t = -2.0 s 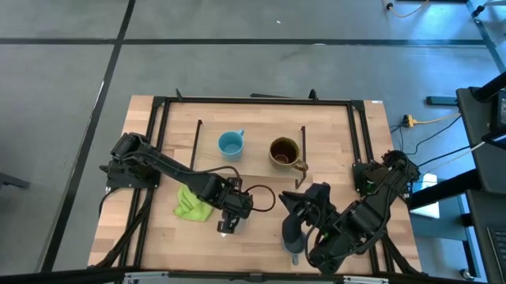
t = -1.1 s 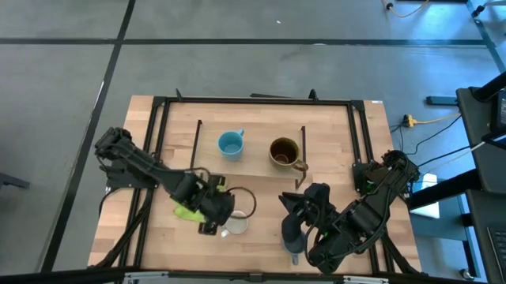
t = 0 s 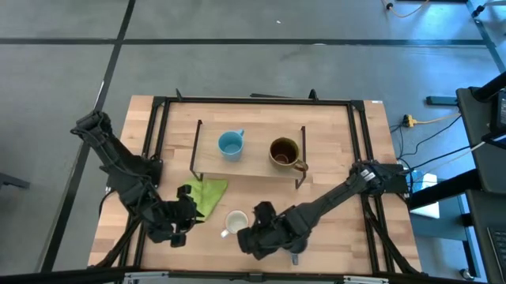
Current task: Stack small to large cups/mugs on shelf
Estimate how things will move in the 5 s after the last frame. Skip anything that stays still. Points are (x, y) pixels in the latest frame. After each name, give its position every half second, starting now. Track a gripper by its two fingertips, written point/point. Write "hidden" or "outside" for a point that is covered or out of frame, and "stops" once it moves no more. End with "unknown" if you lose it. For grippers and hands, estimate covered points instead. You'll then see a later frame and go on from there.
small white mug: (236, 222) (236, 222) (236, 222) (236, 222) (237, 223) (238, 222) (241, 218) (244, 208) (246, 205) (247, 198) (249, 191)
robot's left gripper: (204, 218)/(204, 222) (205, 219)/(204, 223) (204, 215)/(204, 219) (204, 214)/(203, 218) (203, 212)/(203, 217) (204, 210)/(204, 214) (205, 208)/(205, 212) (209, 203)/(209, 207) (217, 196)/(217, 200) (219, 198)/(219, 202) (223, 193)/(223, 197)
robot's right gripper: (254, 235)/(257, 233) (245, 224)/(251, 222) (244, 224)/(252, 222) (243, 225)/(251, 223) (244, 222)/(250, 221) (244, 222)/(246, 221) (248, 214)/(250, 213) (253, 203)/(254, 203) (253, 200)/(255, 200) (255, 192)/(257, 191) (258, 184)/(260, 184)

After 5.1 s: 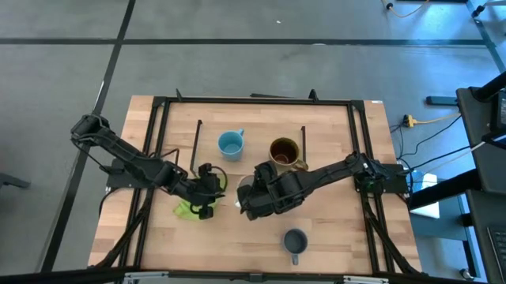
small white mug: (249, 190) (248, 190) (247, 195) (247, 195) (248, 192) (250, 186) (251, 180) (251, 176) (251, 174) stops
robot's left gripper: (225, 192)/(225, 196) (226, 191)/(226, 195) (226, 191)/(226, 195) (234, 196)/(235, 200) (237, 187)/(238, 190) (240, 189)/(241, 193) (241, 191)/(241, 195) (241, 194)/(242, 198) (240, 200)/(241, 203) (239, 202)/(239, 206) (242, 193)/(243, 197)
robot's right gripper: (258, 183)/(260, 183) (257, 184)/(259, 183) (256, 191)/(258, 190) (255, 189)/(257, 188) (257, 186)/(258, 186) (259, 180)/(261, 179) (260, 173)/(262, 172) (261, 170)/(263, 170) (261, 167)/(263, 166) stops

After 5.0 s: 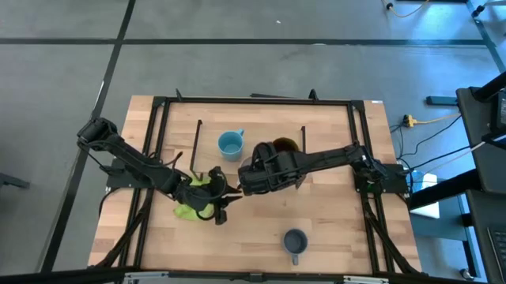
small white mug: (251, 170) (251, 169) (248, 179) (249, 202) (253, 213) (259, 220) (260, 226) (259, 226) (258, 226) (257, 224) (256, 220)
robot's left gripper: (242, 193)/(243, 197) (244, 189)/(245, 192) (241, 188)/(242, 192) (239, 195)/(239, 199) (235, 199)/(236, 203) (231, 196)/(232, 200) (229, 195)/(229, 199) (228, 198)/(228, 202) stops
robot's right gripper: (261, 164)/(263, 163) (259, 163)/(261, 163) (258, 173)/(259, 173) (263, 200)/(265, 200) (267, 207)/(269, 207) (269, 218)/(271, 218) (271, 224)/(273, 223) (270, 222)/(273, 222) (270, 226)/(272, 226) (265, 223)/(267, 222) (265, 216)/(268, 215)

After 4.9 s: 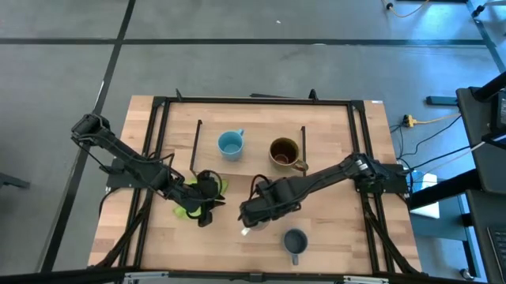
small white mug: (256, 220) (256, 221) (250, 224) (247, 227) (251, 227) (258, 222) (260, 208) (262, 204) (264, 206) (267, 206) (268, 212)
robot's left gripper: (225, 200)/(225, 203) (226, 196)/(227, 200) (227, 194)/(228, 198) (227, 194)/(228, 198) (227, 194)/(227, 198) (227, 193)/(227, 197) (232, 187)/(232, 190) (233, 180)/(235, 183) (236, 179)/(237, 181) (238, 179)/(239, 181) (232, 192)/(234, 194)
robot's right gripper: (266, 216)/(268, 215) (262, 216)/(265, 215) (258, 214)/(260, 212) (252, 216)/(253, 214) (252, 216)/(253, 214) (258, 208)/(258, 205) (258, 202)/(258, 199) (260, 195)/(260, 192) stops

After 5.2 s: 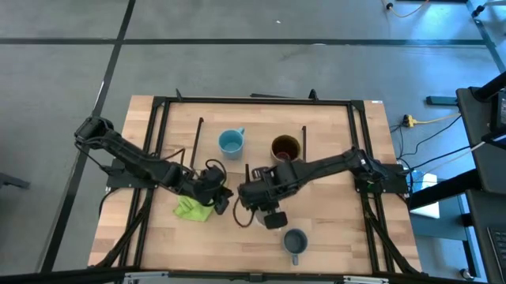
small white mug: (268, 214) (267, 211) (259, 200) (259, 206) (264, 221) (263, 223) (263, 225) (261, 225) (259, 225) stops
robot's left gripper: (232, 193)/(233, 195) (230, 192)/(231, 195) (228, 197)/(229, 199) (227, 195)/(229, 198) (220, 205)/(221, 207) (214, 210)/(215, 213) stops
robot's right gripper: (262, 205)/(261, 202) (260, 203)/(259, 200) (251, 195)/(251, 192) (255, 191)/(255, 188) (260, 212)/(259, 208) (261, 216)/(261, 213) (262, 218)/(262, 215) (261, 215)/(261, 212) (258, 215)/(259, 212) (258, 217)/(259, 214) (257, 220)/(259, 214)

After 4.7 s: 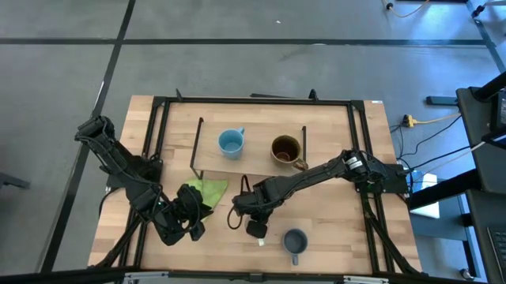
robot's left gripper: (212, 209)/(213, 212) (212, 209)/(213, 212) (212, 210)/(214, 213) (212, 210)/(213, 213) (208, 207)/(209, 210) (206, 207)/(206, 211) (197, 210)/(196, 214) (205, 207)/(205, 211) stops
robot's right gripper: (258, 219)/(259, 215) (256, 218)/(257, 212) (264, 182)/(267, 177) (273, 144)/(276, 140) (279, 116)/(285, 112) (285, 116)/(289, 114) (313, 129)/(316, 127) (305, 147)/(309, 144) (297, 142)/(301, 140) (294, 145)/(297, 142) (290, 149)/(294, 146)

